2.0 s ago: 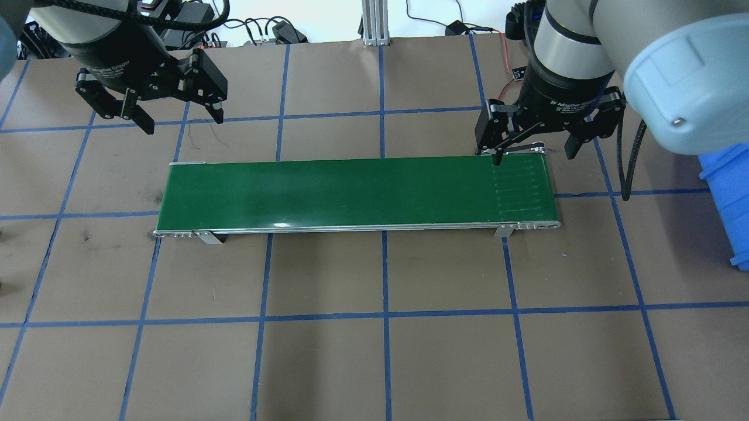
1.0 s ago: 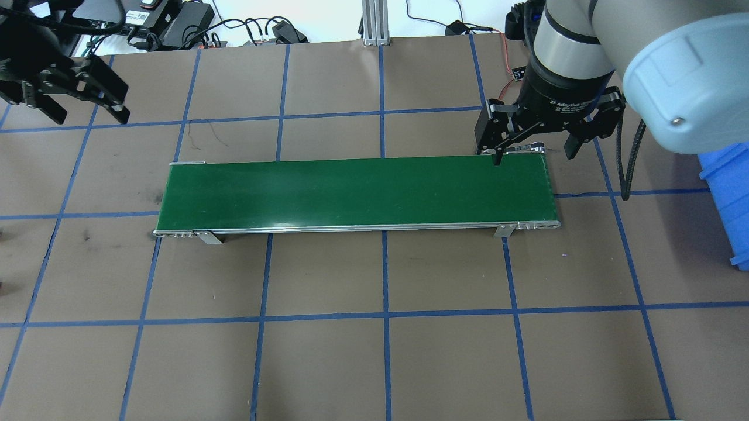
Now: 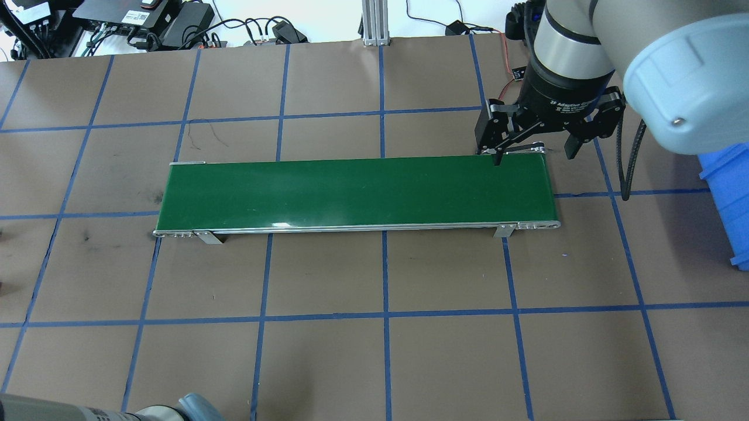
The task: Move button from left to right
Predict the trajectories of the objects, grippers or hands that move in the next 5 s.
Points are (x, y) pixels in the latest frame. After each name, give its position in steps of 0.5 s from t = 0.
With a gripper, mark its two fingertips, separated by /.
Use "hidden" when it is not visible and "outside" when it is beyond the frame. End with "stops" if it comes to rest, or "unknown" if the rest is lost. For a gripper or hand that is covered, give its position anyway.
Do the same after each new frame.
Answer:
robot's left gripper: outside outside outside outside outside outside outside outside outside outside (37, 126)/(37, 126)

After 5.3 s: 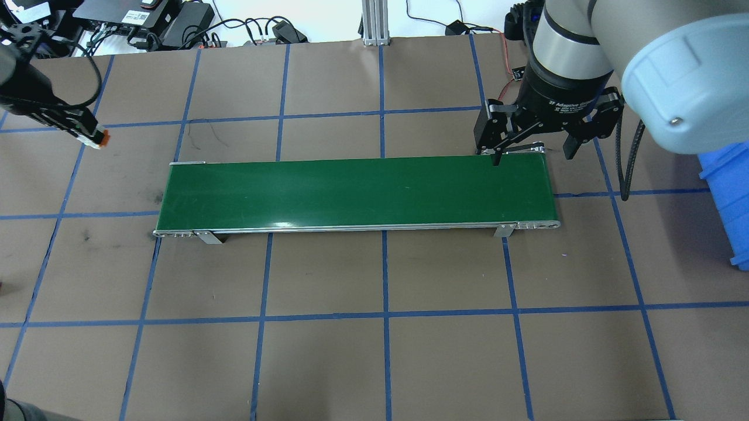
green push button with white body: (92, 137) (170, 147) (183, 179) (187, 186) (194, 188) (214, 187) (242, 186) (266, 185) (290, 184) (314, 184) (339, 183)
robot's left gripper: (92, 138)/(92, 138) (170, 146)/(170, 146) (184, 179)/(184, 179) (188, 187)/(189, 187) (166, 188)/(207, 183) (174, 184)/(216, 179) (189, 152)/(234, 146) (178, 92)/(231, 90) (170, 74)/(230, 74) stops
robot's right gripper: (497, 159)/(565, 153) (497, 159)/(565, 153) (497, 159)/(565, 153) (496, 159)/(564, 154) (495, 159)/(563, 154) (495, 159)/(563, 154) (496, 159)/(564, 153) (496, 159)/(564, 154) (486, 154)/(549, 150) (463, 168)/(515, 165) (455, 179)/(502, 176)

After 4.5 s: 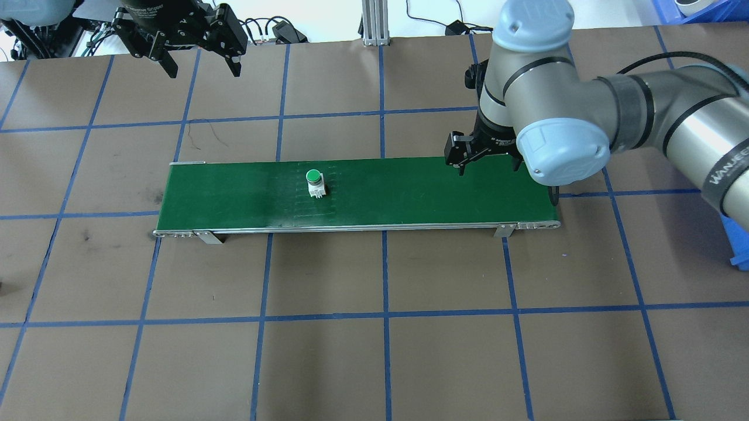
green push button with white body: (316, 184) (341, 183) (366, 182) (391, 181) (417, 181) (444, 180) (469, 179) (489, 172) (580, 150) (639, 137) hidden
robot's left gripper: (177, 73)/(236, 71) (174, 70)/(233, 69) (170, 70)/(230, 69) (167, 68)/(227, 69) stops
robot's right gripper: (462, 170)/(513, 167) (454, 179)/(501, 176) (440, 170)/(484, 175) (442, 164)/(484, 173) (442, 162)/(484, 171) (442, 164)/(483, 172) (463, 179)/(473, 180) (487, 173)/(487, 173) (551, 136)/(551, 136) (709, 147)/(709, 147) outside

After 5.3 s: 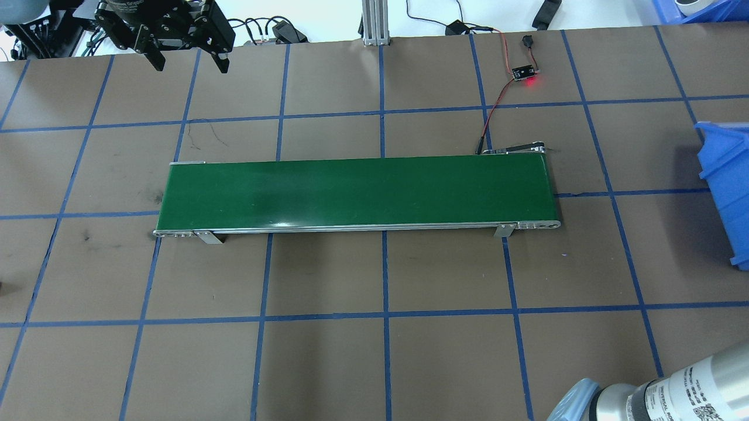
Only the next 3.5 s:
robot's left gripper: (164, 66)/(224, 67) (164, 66)/(224, 68) (164, 66)/(224, 67) (164, 66)/(224, 68) (163, 66)/(223, 68) (153, 66)/(212, 68) stops
robot's right gripper: outside outside outside outside (727, 154)/outside (604, 159)/(670, 145) (544, 170)/(614, 157) (540, 168)/(609, 156)

